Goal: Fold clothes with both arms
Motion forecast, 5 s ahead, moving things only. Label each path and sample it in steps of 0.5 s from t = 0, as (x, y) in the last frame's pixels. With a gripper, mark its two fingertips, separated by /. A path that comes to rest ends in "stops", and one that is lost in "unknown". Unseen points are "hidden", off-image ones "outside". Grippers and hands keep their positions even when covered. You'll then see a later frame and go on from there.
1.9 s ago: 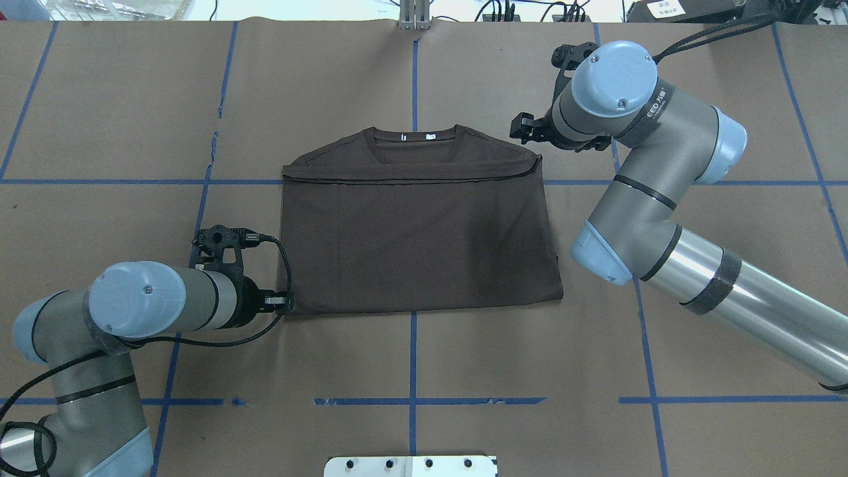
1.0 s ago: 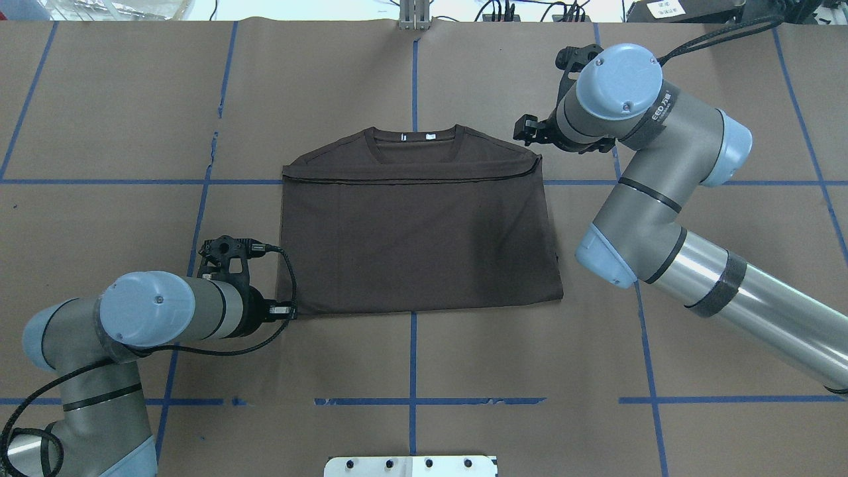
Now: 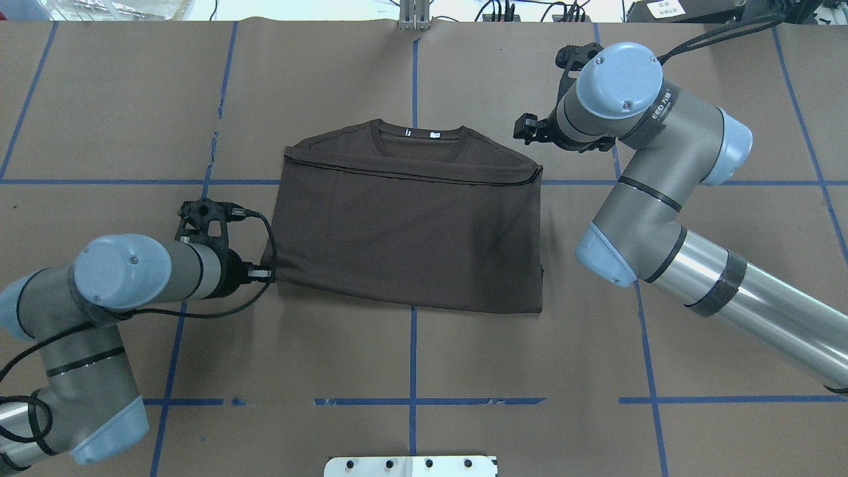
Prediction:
dark brown T-shirt: (409, 220) (386, 200) (363, 179) (347, 163) stops
robot's left gripper: (264, 274)/(265, 274) (230, 183)/(230, 183) (233, 96)/(234, 96) (213, 82)/(231, 88) (197, 92)/(239, 106) (192, 97)/(234, 111) (189, 100)/(231, 113) stops
robot's right gripper: (529, 141)/(578, 148) (528, 139)/(578, 146) (526, 136)/(575, 144) (513, 142)/(562, 152) (473, 163)/(513, 177) (457, 189)/(486, 200) (449, 197)/(472, 205) (441, 206)/(463, 214) (442, 209)/(464, 217) (446, 210)/(463, 217) (456, 215)/(456, 215)

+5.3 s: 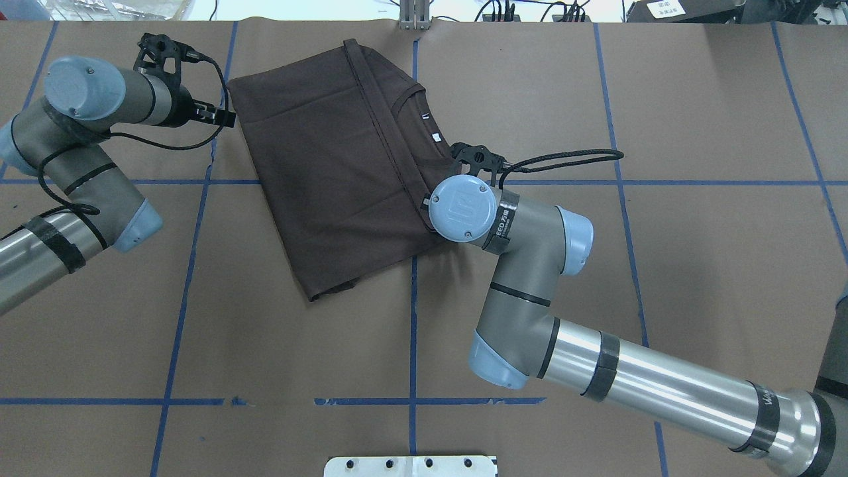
dark brown T-shirt: (348, 166) (377, 202) (414, 247) (424, 262) (424, 262) (424, 262) (424, 262) (424, 262) (425, 263) (428, 270) (428, 270)
robot's left gripper: (191, 105)/(232, 118) (195, 108)/(237, 121) (196, 108)/(238, 121) (198, 107)/(240, 121) (199, 108)/(240, 121) (199, 109)/(241, 123) (200, 110)/(241, 124) (200, 110)/(241, 124) (202, 113)/(244, 126) stops
robot's right gripper: (457, 216)/(458, 216) (473, 274)/(473, 275) (508, 348)/(508, 348) (501, 363)/(526, 365) (486, 371)/(537, 366) (476, 379)/(514, 370) (482, 385)/(499, 380) (487, 377)/(489, 377) (506, 388)/(508, 388) (506, 402)/(508, 403) (489, 393)/(529, 391)

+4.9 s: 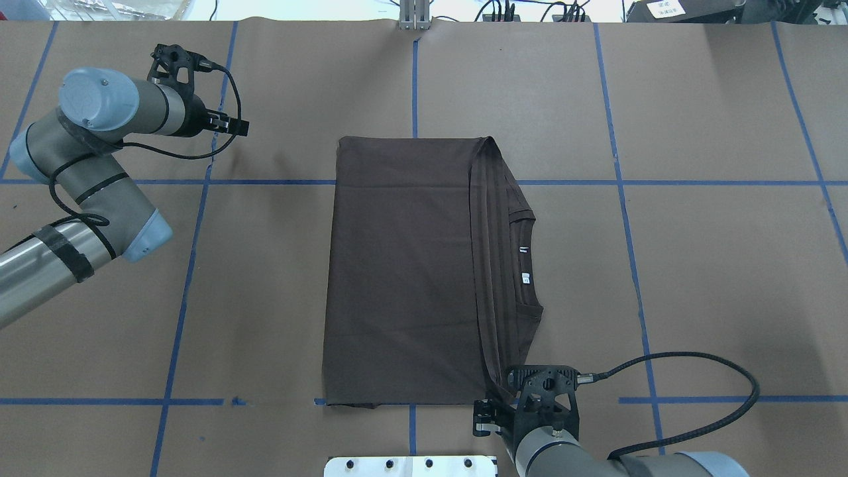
robot's left gripper: (205, 116)/(246, 127) (206, 115)/(247, 127) (205, 115)/(247, 127) (206, 116)/(247, 128) (206, 116)/(247, 128) (206, 116)/(247, 128) (225, 126)/(266, 135) (258, 225)/(300, 227) (286, 348)/(333, 338) (320, 404)/(343, 396) (327, 409)/(349, 401)
robot's right gripper: (491, 397)/(523, 397) (490, 378)/(543, 367) (480, 376)/(532, 365) (490, 376)/(541, 365) (511, 369)/(562, 358) (531, 353)/(583, 343) (516, 328)/(572, 322) (488, 310)/(542, 321) (489, 303)/(542, 321) stops

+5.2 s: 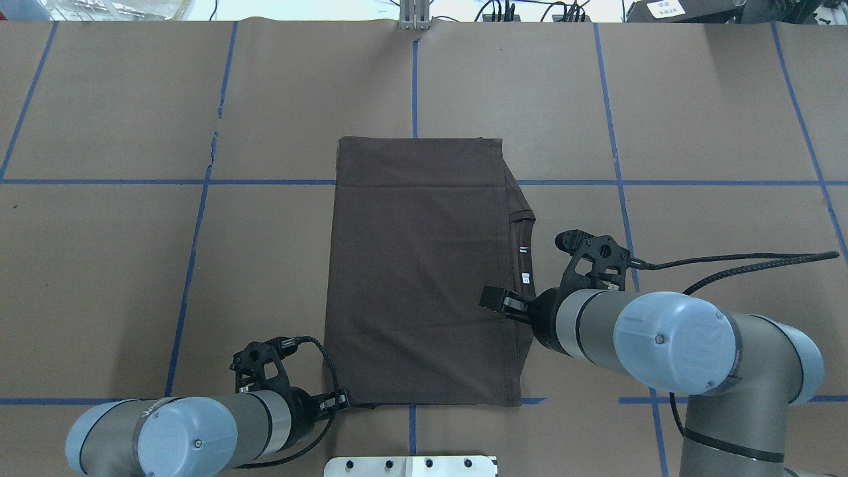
robot's left gripper: (327, 408)/(349, 400) (330, 404)/(351, 397) (331, 401)/(351, 394) (336, 399)/(344, 396) (341, 398)/(342, 398) (349, 397)/(350, 397) stops
robot's right gripper: (490, 302)/(543, 320) (492, 300)/(545, 319) (493, 299)/(546, 317) (495, 297)/(547, 316) (498, 305)/(542, 325) (488, 339)/(527, 362) (492, 341)/(529, 362) (491, 341)/(525, 360) (489, 344)/(522, 362) (494, 349)/(527, 366) (495, 350)/(527, 367)

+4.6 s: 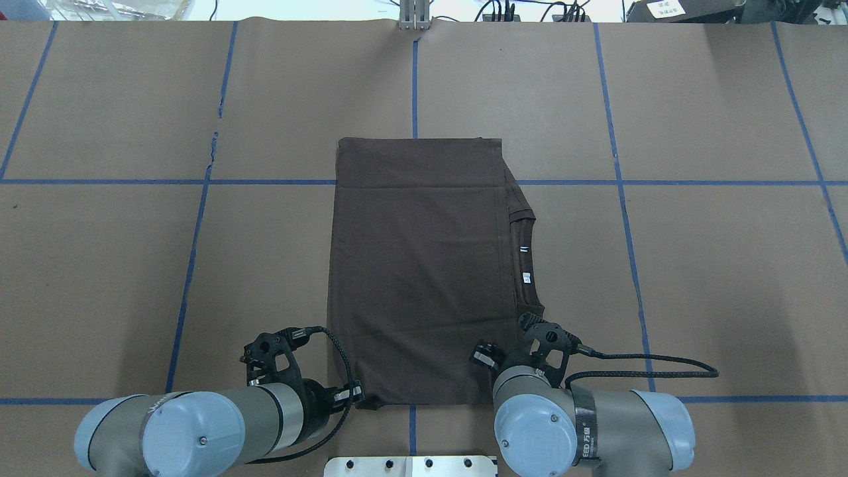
dark brown T-shirt: (428, 270) (428, 271) (429, 273) (430, 287) (431, 290) (431, 289) (431, 289) (431, 279) stops
robot's left gripper: (354, 396)/(355, 395) (354, 396)/(355, 395) (354, 396)/(355, 395) (353, 396)/(354, 396) (318, 422)/(319, 421) (332, 357)/(333, 357) (330, 266)/(331, 266) (343, 235)/(344, 235) (336, 218)/(337, 218) (336, 215)/(344, 214) (301, 197)/(348, 199)
robot's right gripper: (495, 349)/(528, 366) (496, 351)/(526, 366) (506, 358)/(511, 360) (501, 356)/(504, 357) (513, 381)/(516, 383) (514, 358)/(516, 360) (500, 302)/(502, 303) (494, 271)/(496, 272) (500, 264)/(502, 265) (500, 258)/(514, 264) (462, 248)/(512, 263)

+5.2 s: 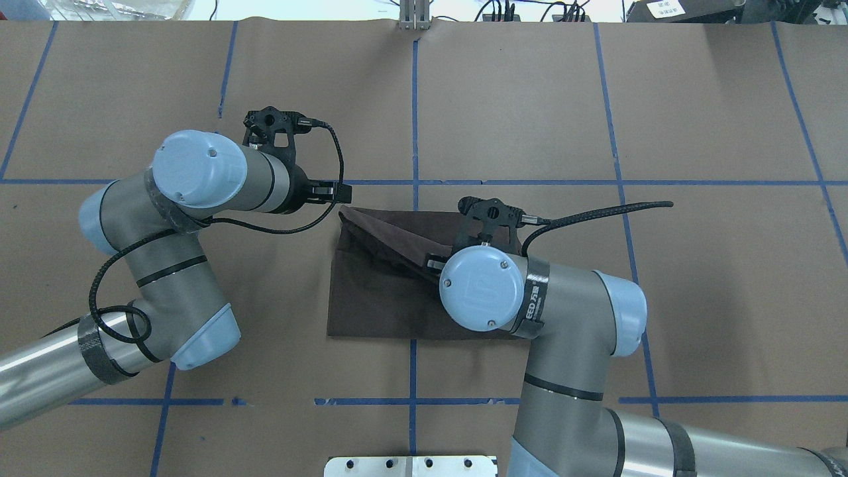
robot's right gripper: (449, 263)/(500, 276) (444, 294)/(495, 295) (458, 291)/(507, 286) (485, 238)/(534, 230) (489, 177)/(538, 171) (455, 209)/(506, 211) (455, 249)/(499, 253) (469, 260)/(509, 264) (469, 270)/(507, 272) (475, 272)/(502, 274) (488, 271)/(488, 271)

